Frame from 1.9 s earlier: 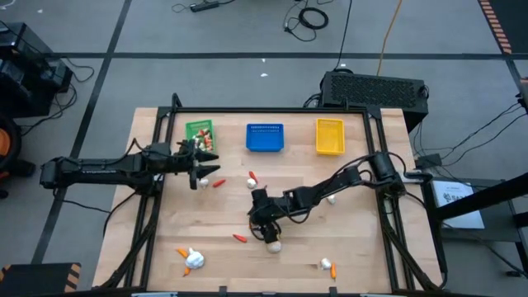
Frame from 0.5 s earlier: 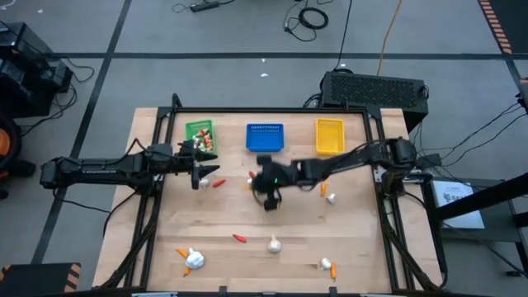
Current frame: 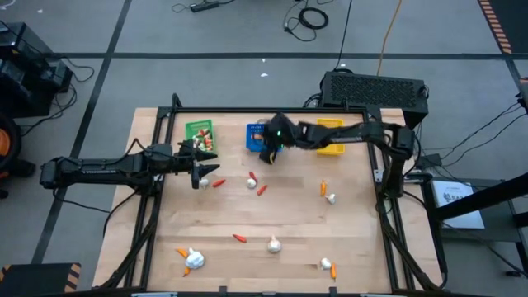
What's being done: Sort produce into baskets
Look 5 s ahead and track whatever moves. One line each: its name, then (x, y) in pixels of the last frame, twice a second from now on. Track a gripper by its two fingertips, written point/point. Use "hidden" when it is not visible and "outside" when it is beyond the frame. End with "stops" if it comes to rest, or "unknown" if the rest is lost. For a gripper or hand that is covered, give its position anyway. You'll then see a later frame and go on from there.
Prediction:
orange toy carrot: (323, 189) (323, 189) (323, 189) (323, 189) (323, 189) (323, 190) (325, 191) hidden hidden hidden (274, 141)
robot's right gripper: (259, 138)/(260, 136) (265, 133)/(268, 128) (275, 158)/(278, 150) (311, 187)/(316, 180) (324, 182)/(330, 176) (322, 189)/(328, 184) (321, 188)/(324, 185) (286, 161)/(287, 161) (266, 131)/(267, 130) (265, 130)/(270, 126) (249, 167)/(250, 161)

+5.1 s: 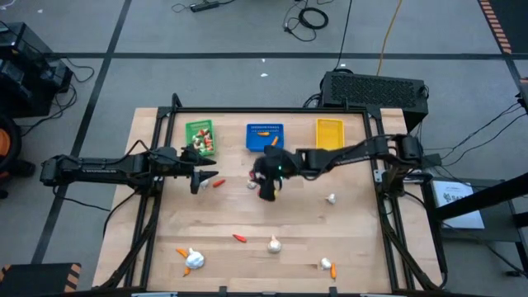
red toy chili pepper: (262, 190) (262, 190) (262, 190) (262, 190) (262, 190) hidden hidden hidden hidden hidden (259, 144)
robot's right gripper: (250, 179)/(251, 172) (260, 189)/(260, 182) (262, 189)/(262, 182) (263, 191)/(263, 184) (263, 191)/(262, 185) (265, 194)/(263, 187) (266, 190)/(266, 190) (266, 159)/(266, 158) (268, 137)/(269, 136) (267, 134)/(267, 133) (266, 136)/(269, 130)

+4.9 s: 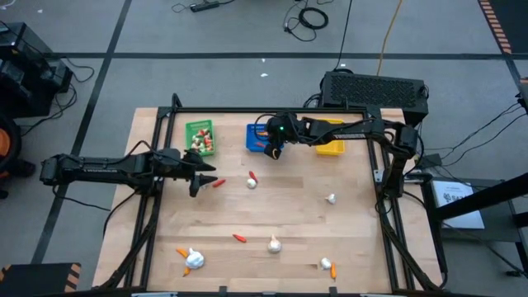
orange toy carrot: (183, 253) (183, 253) (183, 253) (183, 253) (183, 253) (183, 253) hidden hidden hidden (221, 219) (221, 219)
robot's left gripper: (216, 170)/(217, 178) (216, 175)/(217, 183) (214, 190)/(212, 199) (192, 230)/(189, 239) (177, 251)/(175, 262) (179, 248)/(177, 260) (181, 246)/(179, 257) (177, 249)/(177, 250) (200, 218)/(200, 218) (220, 219)/(220, 219) (220, 219)/(220, 220)
robot's right gripper: (266, 136)/(269, 130) (253, 162)/(254, 155) (239, 222)/(237, 213) (240, 222)/(239, 213) (241, 225)/(240, 215) (240, 219)/(238, 210) (239, 214)/(238, 205) (238, 213)/(237, 204) (235, 223)/(233, 213) (229, 226)/(227, 217) (228, 225)/(227, 218)

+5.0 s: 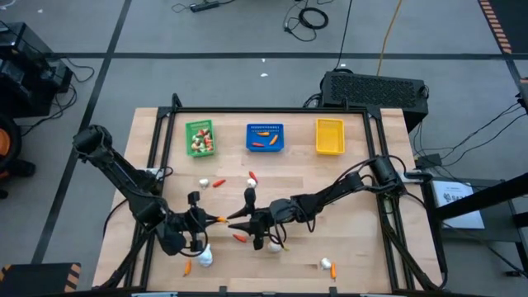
orange toy carrot: (221, 219) (222, 220) (222, 220) hidden hidden hidden hidden (266, 144) stops
robot's left gripper: (220, 219)/(220, 220) (220, 220)/(220, 221) (220, 219)/(220, 221) (218, 211)/(219, 224) (214, 201)/(216, 213) (213, 182)/(217, 194) (203, 159)/(207, 170) (205, 160)/(207, 173) (204, 156)/(208, 168) (201, 151)/(206, 163) (196, 144)/(203, 155)
robot's right gripper: (228, 225)/(227, 218) (228, 222)/(228, 220) (228, 221)/(228, 221) (232, 194)/(232, 194) (264, 134)/(264, 134) (268, 132)/(270, 130) (251, 160)/(253, 156) (241, 175)/(243, 170) (218, 188)/(218, 180) stops

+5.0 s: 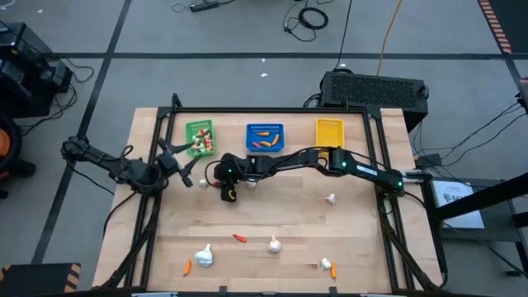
red toy chili pepper: (219, 183) hidden hidden hidden hidden hidden hidden (268, 138) stops
robot's left gripper: (196, 144)/(203, 155) (197, 148)/(203, 158) (199, 153)/(204, 163) (200, 157)/(205, 167) (200, 156)/(205, 165) (200, 156)/(205, 165) (201, 157)/(206, 167) (201, 157)/(206, 167) (203, 158)/(207, 168) (204, 158)/(208, 168) (206, 162)/(208, 173)
robot's right gripper: (218, 187)/(219, 181) (217, 181)/(217, 179) (233, 154)/(233, 152) (256, 132)/(256, 130) (262, 137)/(264, 133) (260, 138)/(263, 132) (246, 198)/(247, 190) (231, 237)/(232, 228) (235, 240)/(237, 224) (238, 246)/(240, 230) (236, 246)/(239, 233)

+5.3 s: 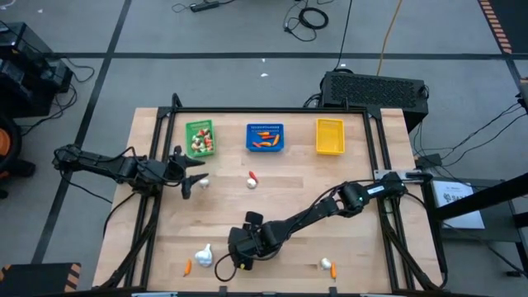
robot's right gripper: (239, 243)/(241, 234) (242, 238)/(242, 236) (243, 211)/(244, 209) (250, 161)/(250, 159) (261, 130)/(262, 128) (263, 130)/(267, 125) (270, 151)/(275, 144) (284, 197)/(286, 188) (296, 236)/(298, 226) (322, 269)/(327, 260) (343, 268)/(350, 261)

